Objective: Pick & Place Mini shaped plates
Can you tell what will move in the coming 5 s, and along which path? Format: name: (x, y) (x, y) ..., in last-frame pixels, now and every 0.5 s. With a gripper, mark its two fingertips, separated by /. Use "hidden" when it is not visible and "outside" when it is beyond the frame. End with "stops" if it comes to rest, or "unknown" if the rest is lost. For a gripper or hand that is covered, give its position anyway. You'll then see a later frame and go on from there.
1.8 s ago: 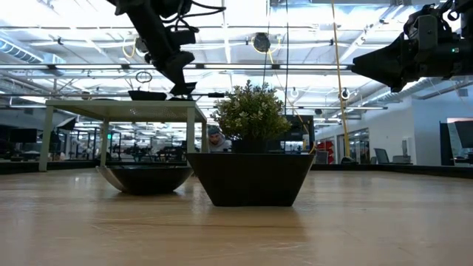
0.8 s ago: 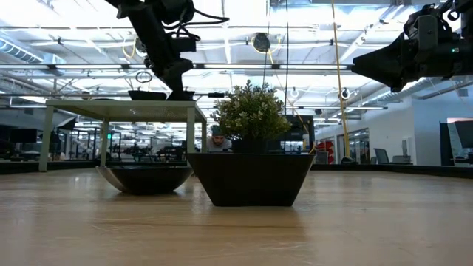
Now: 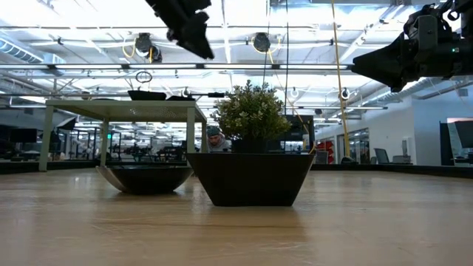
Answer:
matte black rounded dish: hidden hidden hidden hidden hidden (239, 124) (218, 40) (163, 61) (120, 79) (109, 86) (114, 92)
robot's left gripper: (208, 57)/(214, 57) (230, 89)/(239, 84) (231, 120)/(236, 119) (240, 165)/(243, 173) (247, 174)/(250, 180) (261, 115)/(261, 115) (224, 22)/(224, 22) (170, 53)/(170, 53) (133, 81)/(133, 81) (121, 83)/(123, 83) (123, 82)/(126, 82)

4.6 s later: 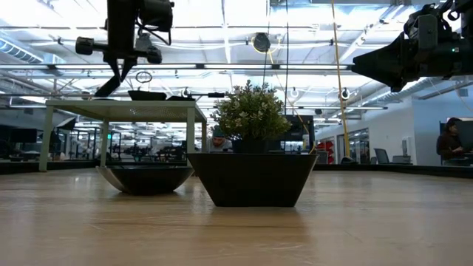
matte black rounded dish: (108, 87) (116, 93) (115, 95) (115, 95) (114, 97) (113, 98) (113, 98) (109, 101) stops
robot's left gripper: (120, 83)/(122, 83) (123, 82)/(127, 82) (159, 69)/(165, 69) (138, 89)/(143, 89) (125, 96)/(129, 96) (137, 94)/(141, 94) (123, 90)/(126, 89) (119, 95)/(122, 96) (146, 81)/(149, 78) (181, 57)/(185, 52) (146, 68)/(148, 62)

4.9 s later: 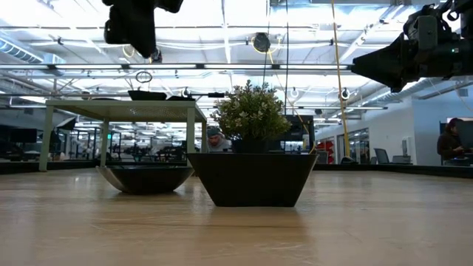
glossy black shallow dish: (145, 180) (145, 180) (145, 180) (145, 180) (127, 169) (164, 88) (151, 78) (133, 74) (116, 69) (112, 86) (117, 90)
robot's left gripper: (152, 59)/(155, 52) (128, 124)/(136, 121) (133, 162)/(143, 164) (140, 176)/(147, 178) (136, 158)/(136, 157) (162, 83)/(163, 83) (155, 55)/(155, 55) (137, 60)/(137, 59) (105, 64)/(105, 64) (99, 77)/(101, 77) (107, 80)/(108, 79)

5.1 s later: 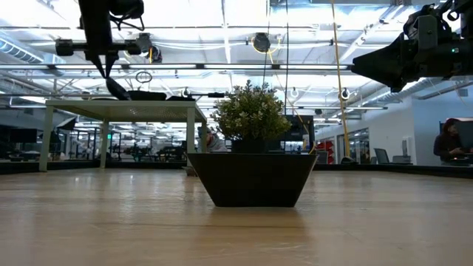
glossy black shallow dish: (118, 90) (110, 93) (108, 100) stops
black tapered square bowl: (253, 178) (253, 178) (253, 178) (253, 178) (253, 178) (253, 178) (249, 176) (258, 178) (265, 78) (222, 50) (177, 63)
robot's left gripper: (107, 79)/(109, 79) (103, 78)/(108, 78) (124, 74)/(139, 70) (180, 46)/(190, 35) (227, 42)/(231, 24) (259, 103)/(259, 93) (244, 178)/(246, 178) (244, 176)/(245, 176) (268, 64)/(268, 64) (202, 60)/(203, 60) (155, 72)/(155, 72)

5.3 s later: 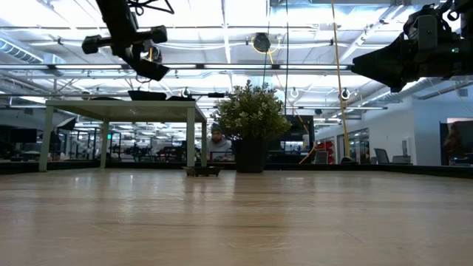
black tapered square bowl: (151, 70) (152, 81) (152, 91) (149, 95) stops
small black footed square dish: (202, 171) (202, 171) (202, 171) (202, 171) (202, 171) (202, 171) (202, 171) (202, 171) (204, 171) (211, 172) (216, 173)
robot's left gripper: (141, 72)/(141, 72) (143, 81)/(145, 81) (143, 78)/(151, 76) (166, 53)/(175, 49) (210, 63)/(217, 60) (229, 100)/(236, 96) (203, 156)/(210, 156) (202, 169)/(211, 171) (204, 176)/(213, 177) (214, 173)/(215, 173) (239, 94)/(240, 93)

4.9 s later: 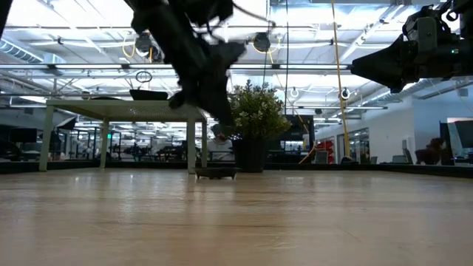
small black footed square dish: (216, 173) (216, 173) (216, 173) (218, 173) (220, 172) (223, 168) (237, 123) (239, 53) (197, 70) (180, 87) (178, 90)
robot's left gripper: (232, 123)/(232, 123) (228, 97)/(229, 96) (194, 158)/(183, 162) (201, 163)/(191, 167) (215, 165)/(205, 170) (218, 171)/(216, 172) (238, 120)/(238, 121) (243, 36)/(243, 36) (199, 70)/(200, 71) (189, 82)/(189, 82) (184, 86)/(184, 86)

